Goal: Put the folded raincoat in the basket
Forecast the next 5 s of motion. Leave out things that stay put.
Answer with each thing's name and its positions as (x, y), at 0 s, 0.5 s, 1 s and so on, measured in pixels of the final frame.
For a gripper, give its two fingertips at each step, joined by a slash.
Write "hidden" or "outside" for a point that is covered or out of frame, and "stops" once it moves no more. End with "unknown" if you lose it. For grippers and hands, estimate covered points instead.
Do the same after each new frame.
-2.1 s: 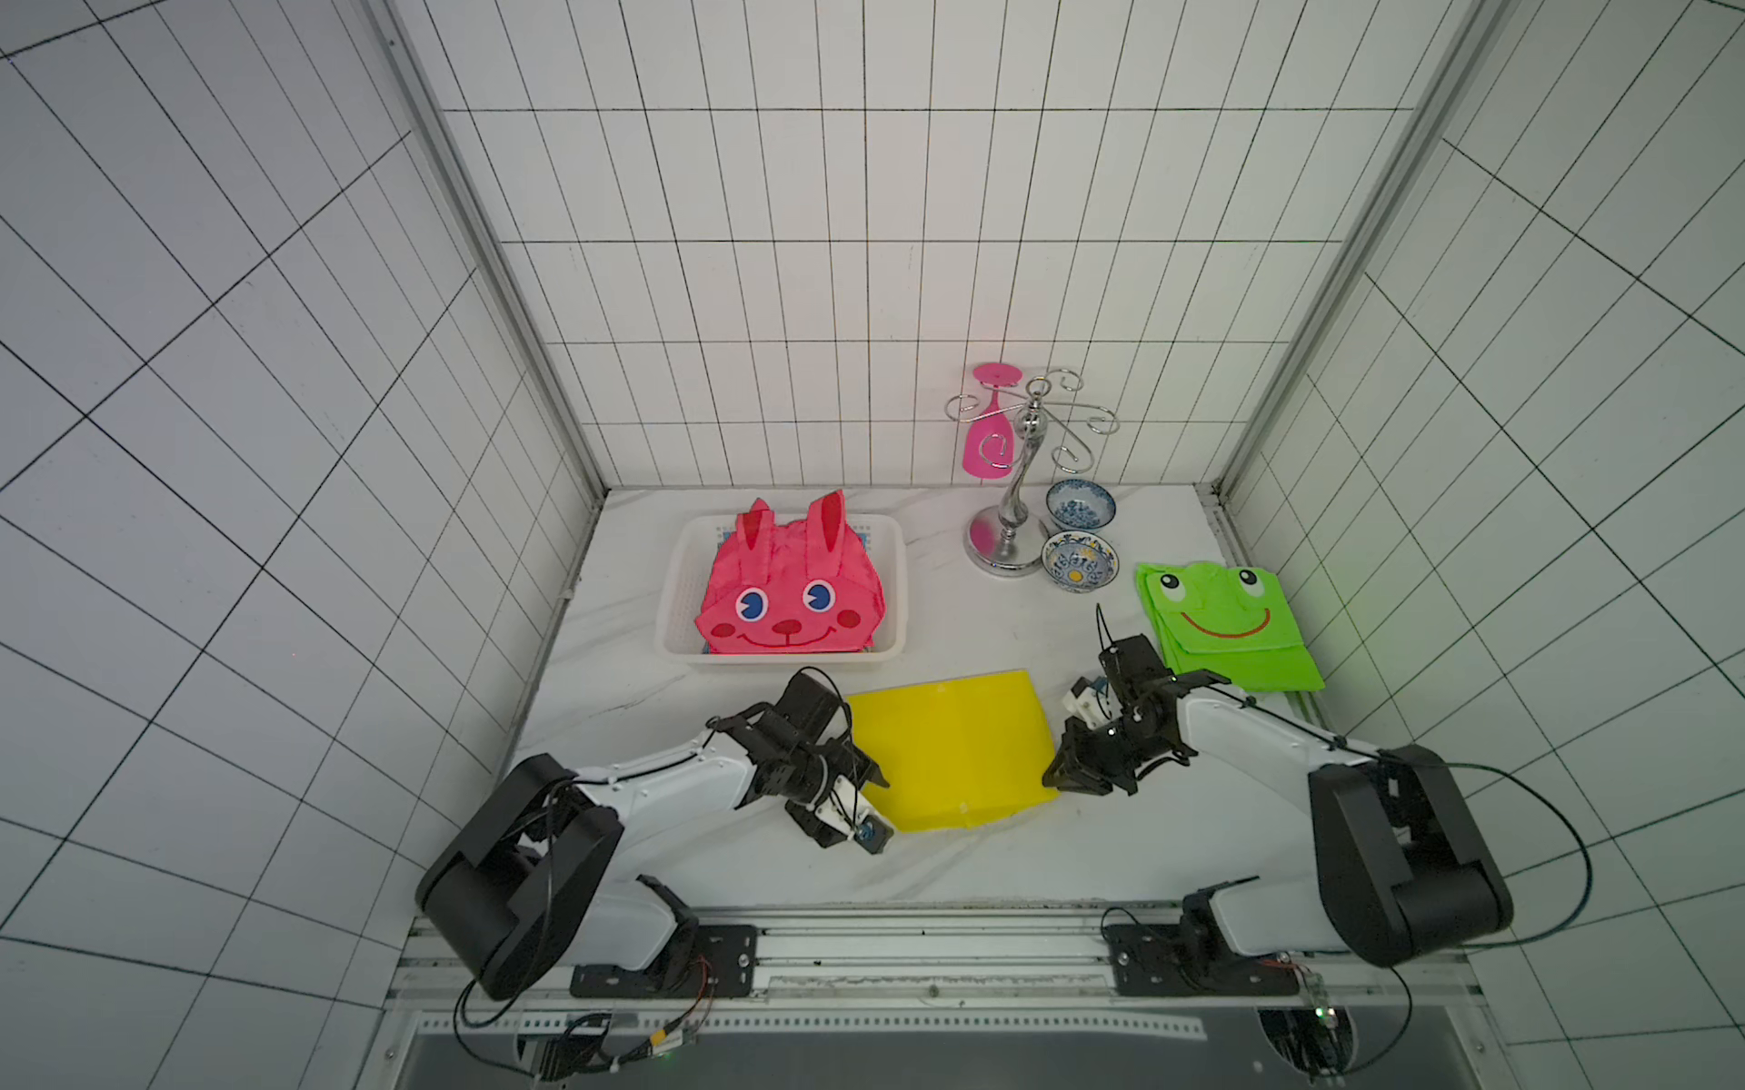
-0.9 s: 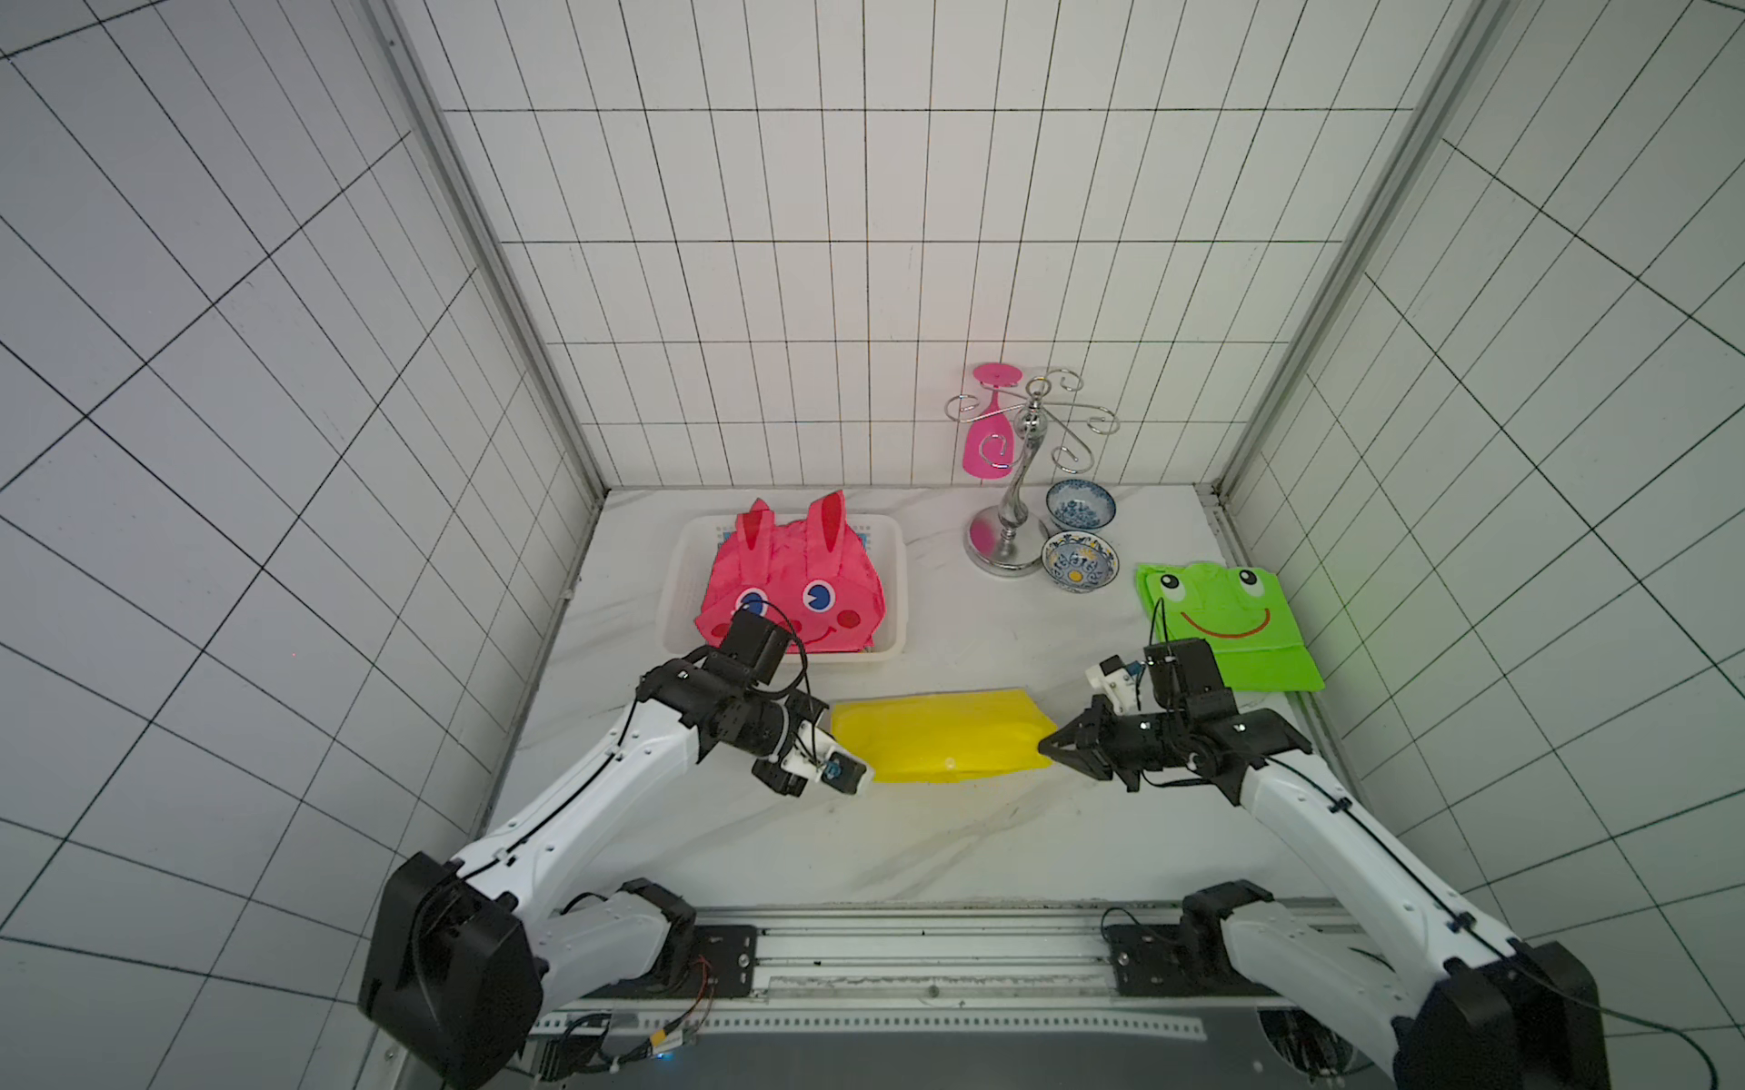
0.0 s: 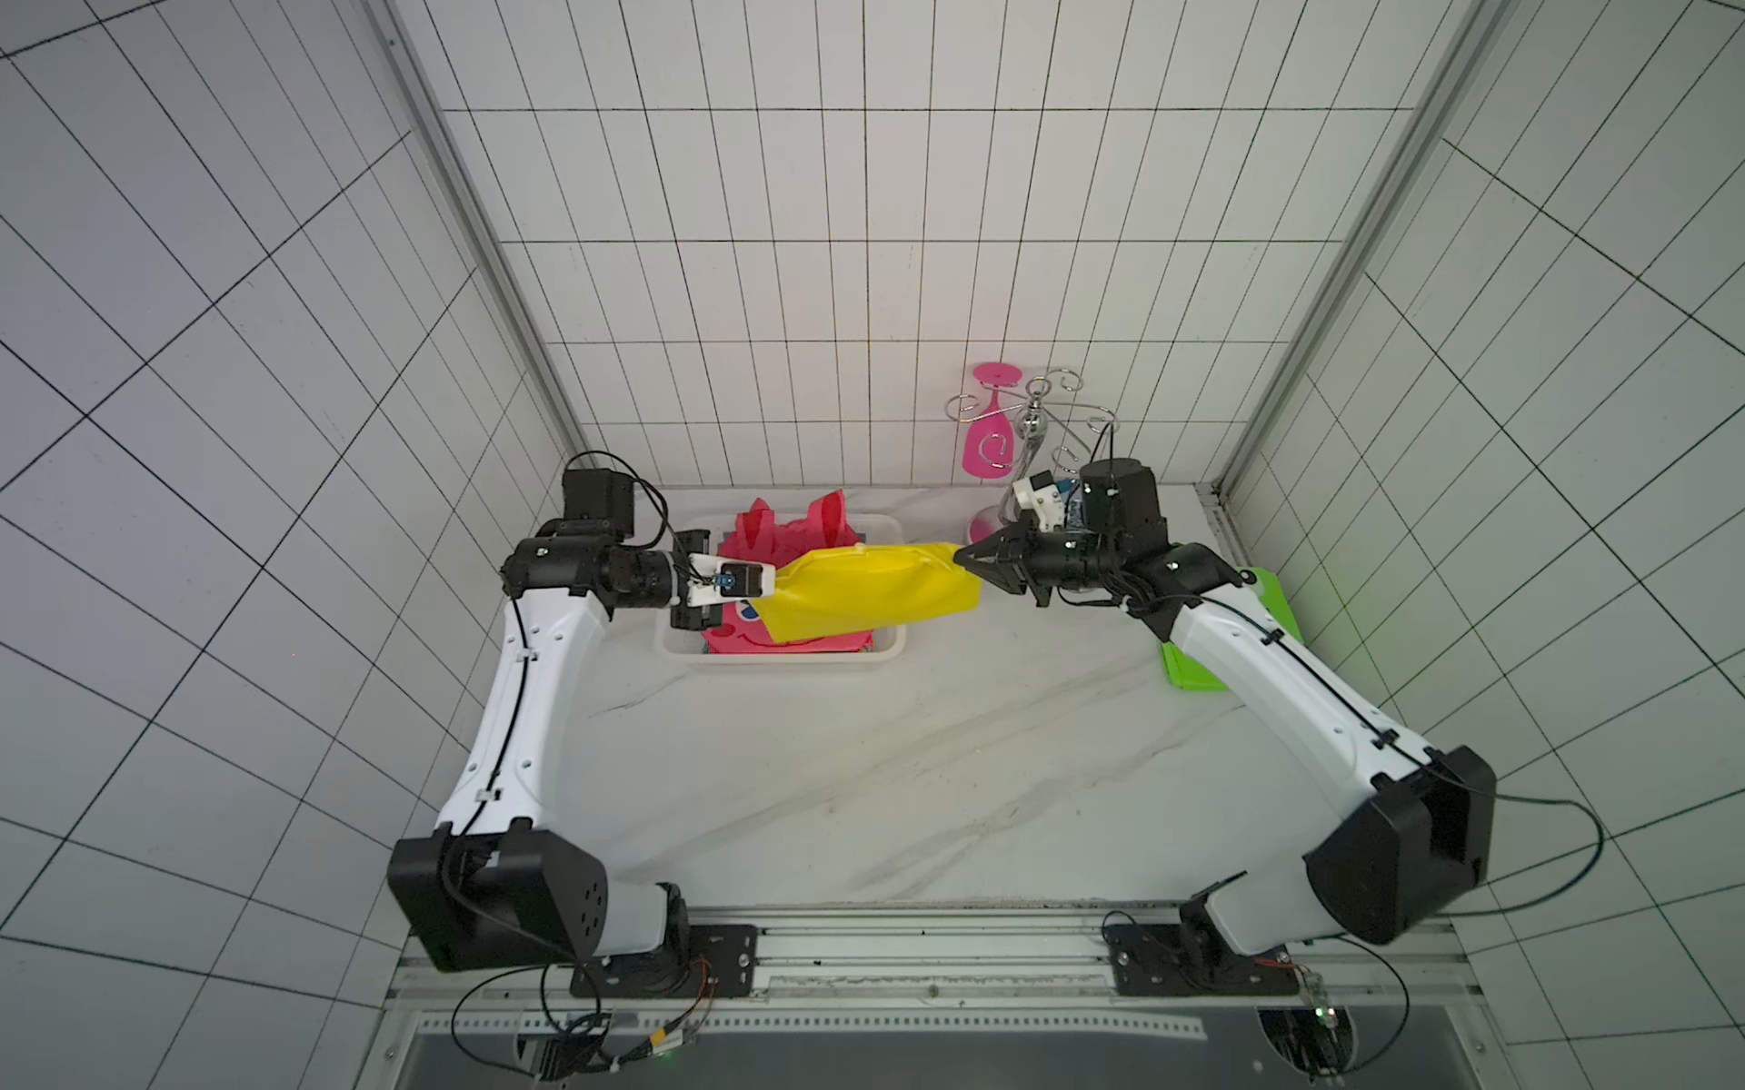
yellow folded raincoat: (862, 589) (812, 507) (794, 518) (786, 553) (785, 583) stops
robot's left gripper: (769, 580)/(769, 581) (718, 504)/(718, 504) (694, 490)/(694, 491) (708, 579)/(708, 580) (704, 589)/(704, 622) (705, 577)/(717, 633) (771, 575)/(808, 606) (808, 596)/(840, 607) (816, 612)/(851, 631) (748, 613)/(789, 636) (723, 672)/(764, 698)
robot's right gripper: (956, 557)/(956, 558) (889, 482)/(889, 482) (856, 481)/(857, 482) (850, 550)/(851, 550) (843, 574)/(852, 583) (866, 597)/(882, 611) (904, 617)/(928, 625) (960, 642)/(990, 647) (1146, 649)/(1178, 676) (1213, 662)/(1243, 691) (1180, 672)/(1198, 688)

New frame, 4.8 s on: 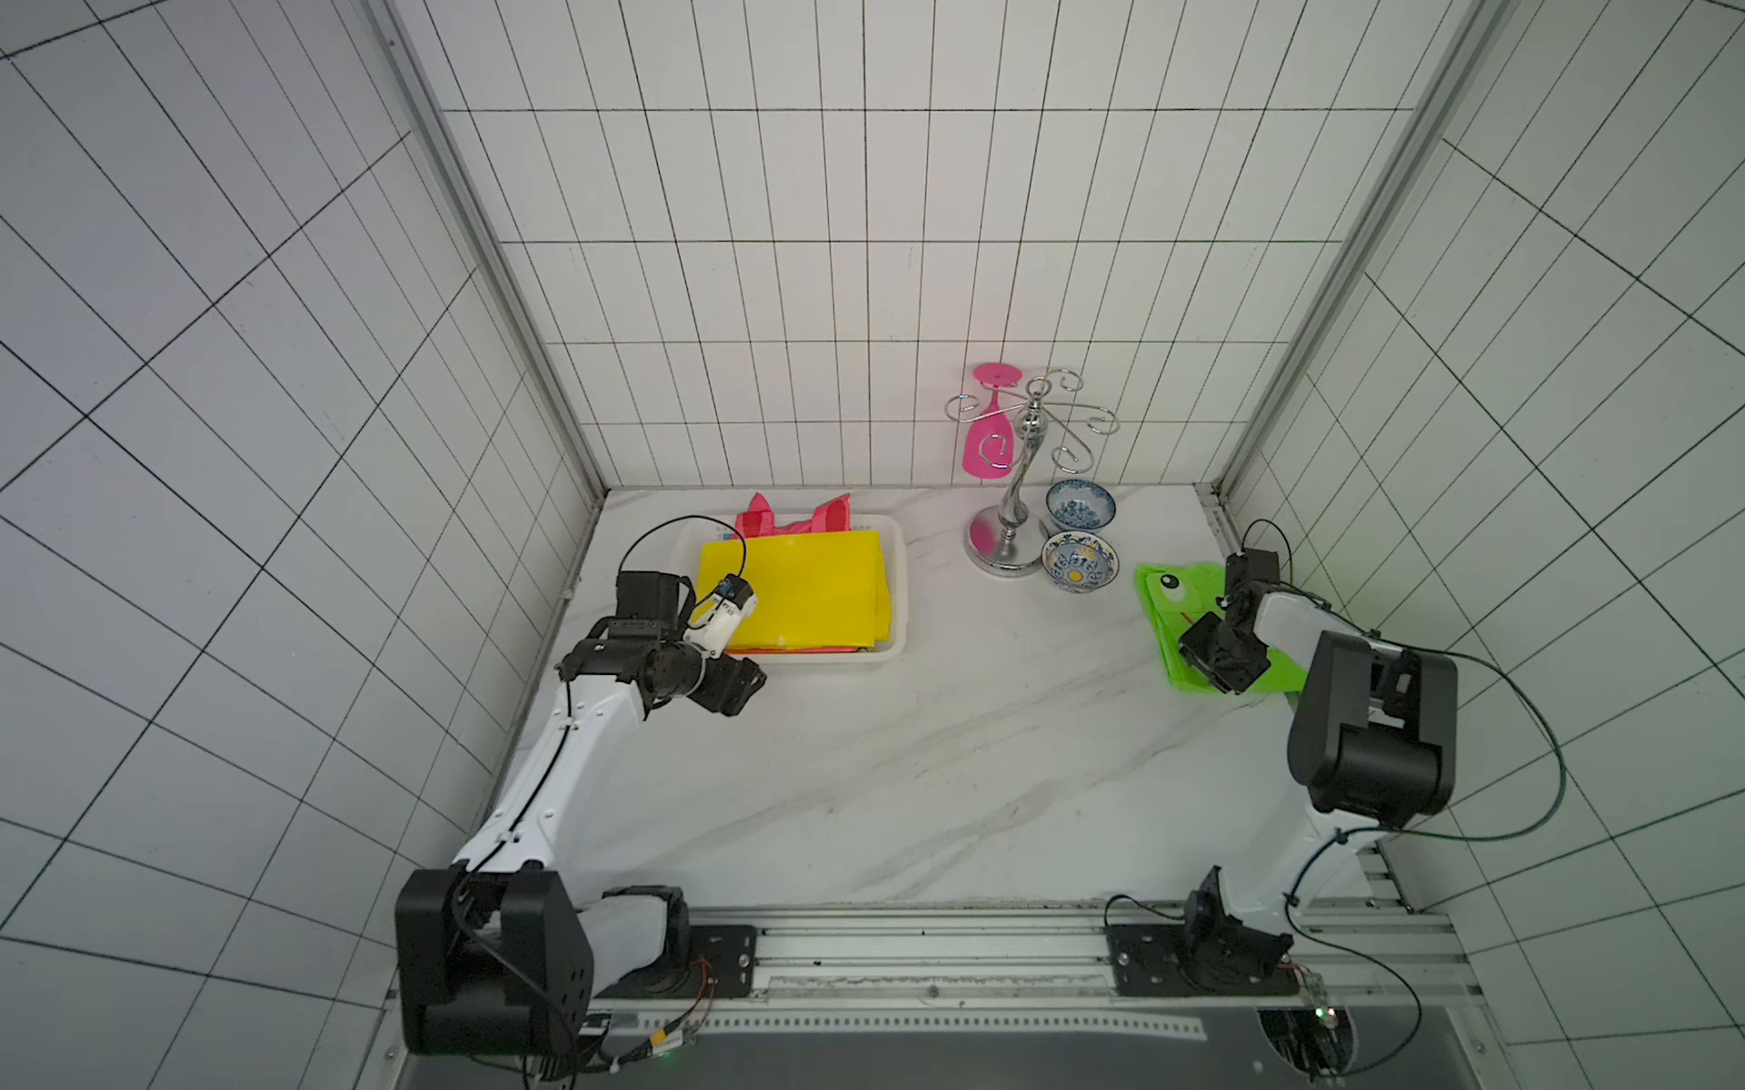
green frog raincoat: (1227, 627) (1227, 627) (1224, 629) (1224, 629) (1226, 629) (1142, 672) (1026, 721) (990, 726) stops
robot's left gripper: (721, 656)/(763, 681) (730, 682)/(769, 708) (742, 685)/(778, 713) (751, 689)/(785, 715) (756, 691)/(788, 717) (758, 693)/(790, 719) (776, 708)/(805, 733) (785, 733)/(816, 760) (872, 724)/(907, 743) (884, 710)/(923, 722) (913, 703)/(934, 709)
robot's right gripper: (1194, 662)/(1213, 680) (1123, 701)/(1141, 716) (1171, 665)/(1207, 684) (1163, 663)/(1201, 674) (1170, 676)/(1179, 678) (1124, 699)/(1125, 700) (957, 761)/(958, 761) (941, 720)/(968, 724) (1068, 725)/(1095, 740) (1046, 728)/(1068, 744) (1041, 732)/(1056, 744)

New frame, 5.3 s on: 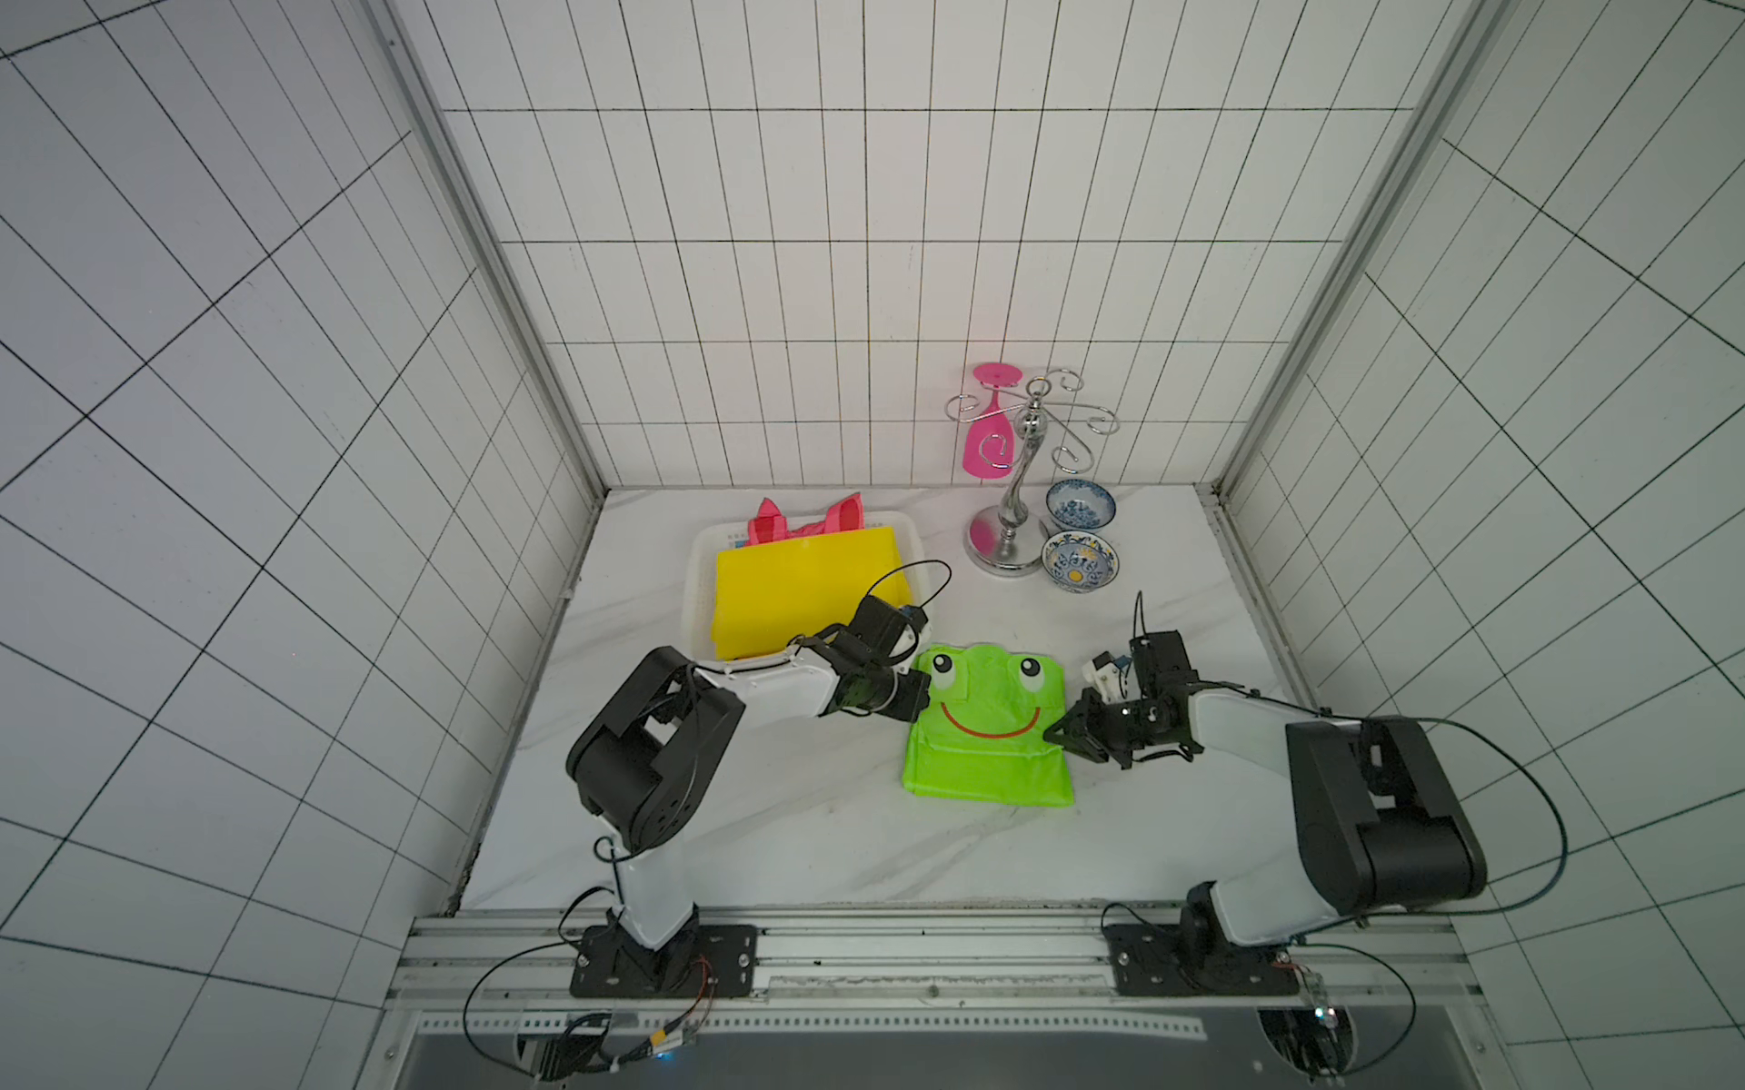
green frog raincoat: (987, 725) (998, 725) (1023, 775) (1028, 791) (1028, 779) (1020, 749) (972, 671) (889, 615) (834, 584) (823, 589) (813, 594)
robot's left gripper: (925, 704)/(928, 704) (920, 716)/(943, 724) (928, 746)/(968, 766) (945, 742)/(975, 752) (963, 759)/(963, 759) (962, 718)/(962, 718) (905, 632)/(905, 632) (806, 593)/(807, 593) (753, 563)/(754, 563) (756, 587)/(756, 588) (748, 585)/(749, 585)
robot's right gripper: (1044, 737)/(1048, 740) (1058, 730)/(1059, 731) (1084, 798)/(1086, 800) (1089, 816)/(1091, 817) (1086, 809)/(1088, 811) (1080, 781)/(1081, 783) (1043, 688)/(1045, 689) (957, 611)/(957, 612) (895, 570)/(897, 570) (882, 597)/(883, 597) (869, 600)/(870, 601)

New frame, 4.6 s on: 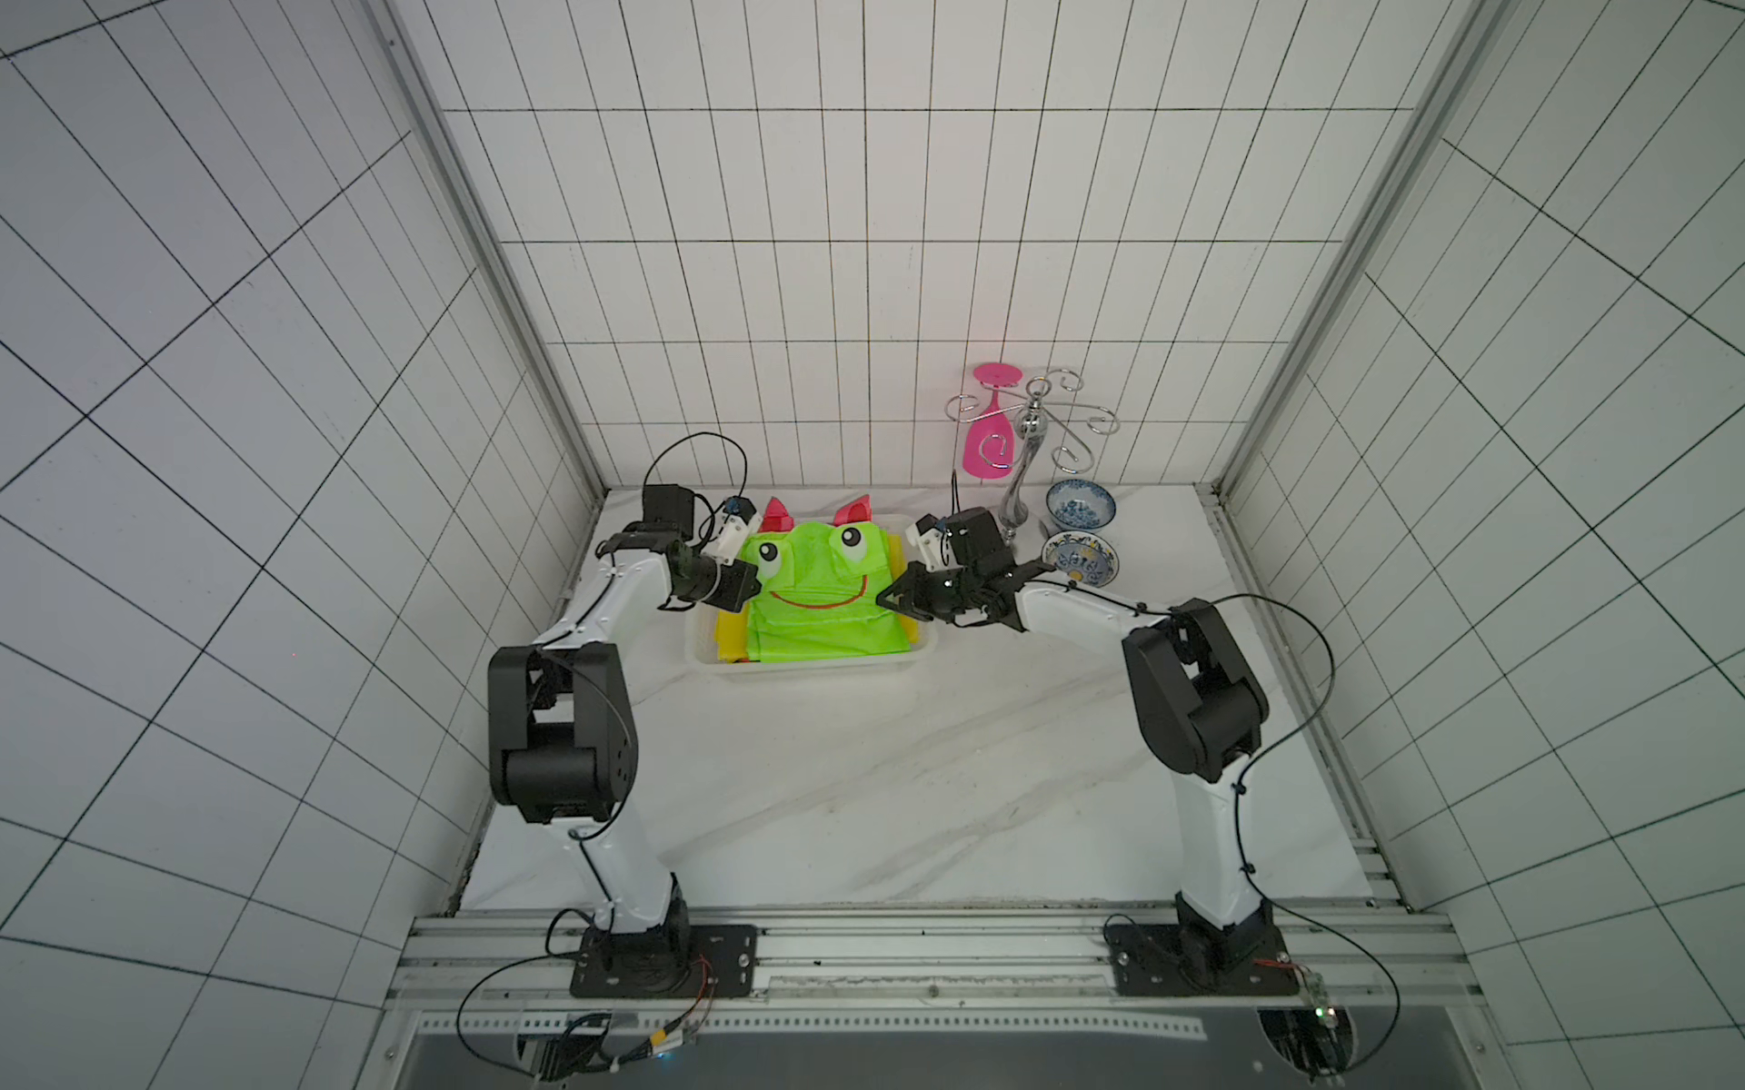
robot's left gripper: (756, 589)/(756, 589) (745, 585)/(746, 585) (716, 574)/(736, 579) (741, 587)/(761, 592) (759, 584)/(778, 585) (751, 564)/(770, 562) (761, 582)/(780, 579) (763, 586)/(781, 584) (768, 640)/(785, 639) (744, 629)/(765, 627) (671, 636)/(715, 639)
robot's right gripper: (882, 597)/(883, 598) (865, 602)/(868, 603) (868, 602)/(880, 607) (861, 570)/(875, 573) (823, 560)/(834, 564) (818, 543)/(829, 546) (830, 560)/(842, 562) (827, 560)/(840, 562) (833, 635)/(844, 637) (849, 640)/(865, 642) (931, 631)/(967, 631)

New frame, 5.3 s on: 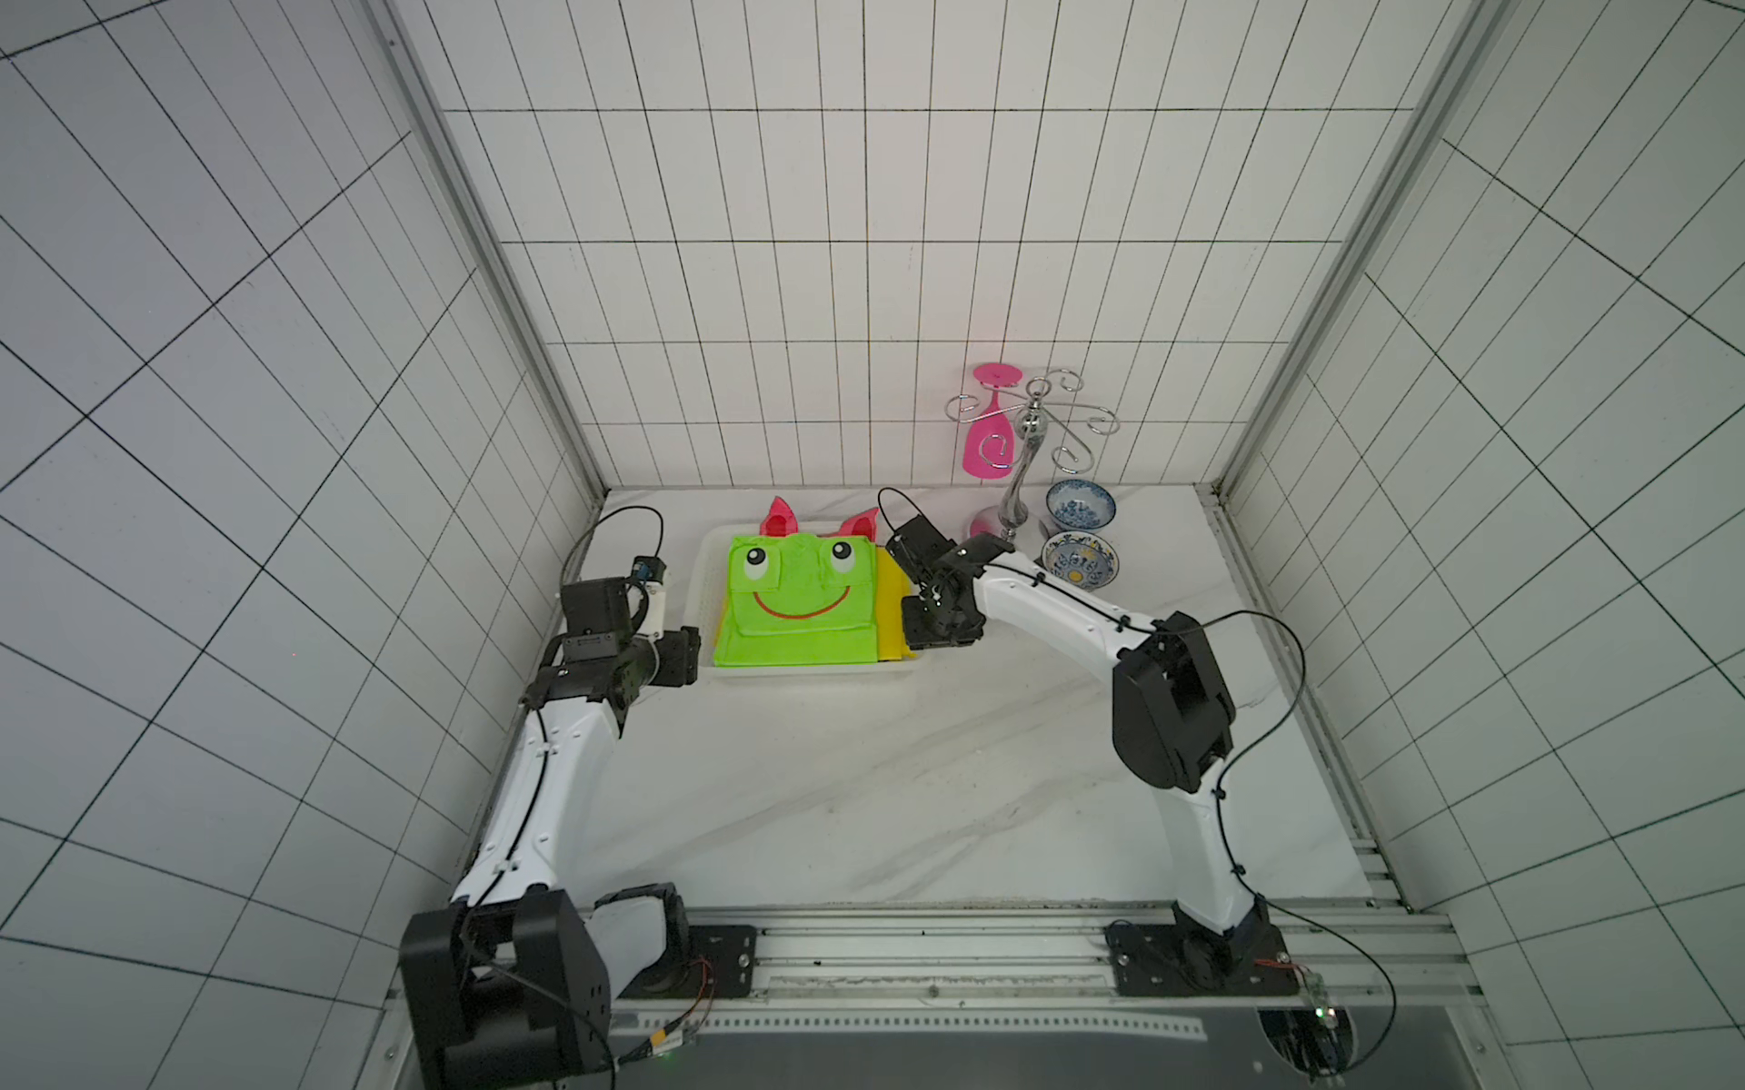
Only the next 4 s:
yellow folded raincoat: (818, 602) (867, 632) (946, 703) stops
green frog raincoat: (799, 599) (848, 629) (933, 695) stops
white plastic basket: (810, 599) (859, 629) (943, 692) stops
pink bunny raincoat: (815, 591) (867, 621) (952, 684) stops
robot's left gripper: (646, 639)/(696, 642) (662, 646)/(709, 648) (682, 640)/(742, 640) (677, 625)/(738, 624) stops
robot's right gripper: (921, 638)/(948, 636) (975, 695)/(1000, 692) (1068, 748)/(1112, 746) (1149, 641)/(1226, 661) (1142, 616)/(1212, 621) (1138, 625)/(1202, 631) stops

